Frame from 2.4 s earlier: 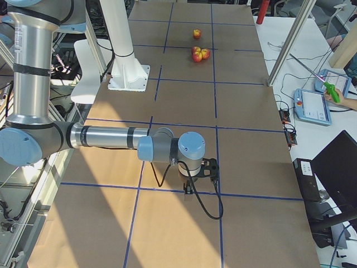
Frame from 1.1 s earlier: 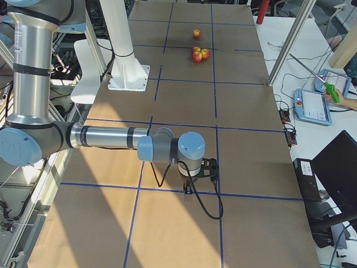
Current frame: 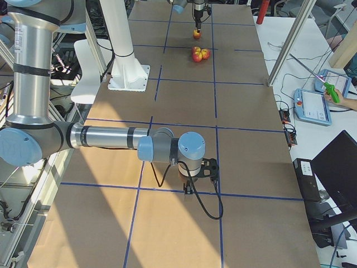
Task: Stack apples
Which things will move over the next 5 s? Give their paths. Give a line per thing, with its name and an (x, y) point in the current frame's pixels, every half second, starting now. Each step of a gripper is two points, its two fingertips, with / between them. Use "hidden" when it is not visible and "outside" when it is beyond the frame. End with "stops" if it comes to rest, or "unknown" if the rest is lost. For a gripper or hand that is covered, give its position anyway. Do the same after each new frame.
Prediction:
red-yellow apple: (197, 34) (197, 34) (197, 34) (197, 33) (197, 35) (198, 40) (198, 44) (198, 45) stops
right gripper: (199, 32)/(198, 29) (199, 34)/(198, 30) (200, 36)/(199, 32) (200, 36)/(199, 32) (200, 38)/(199, 34) (202, 42)/(199, 39) (203, 46)/(199, 42) (203, 48)/(199, 44) (203, 49)/(198, 46) (202, 50)/(198, 46) (207, 42)/(203, 38)

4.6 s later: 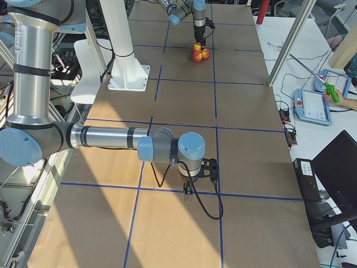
right gripper: (202, 50)/(198, 46) (207, 40)/(204, 37) (211, 33)/(208, 30) outside outside outside outside outside outside outside outside

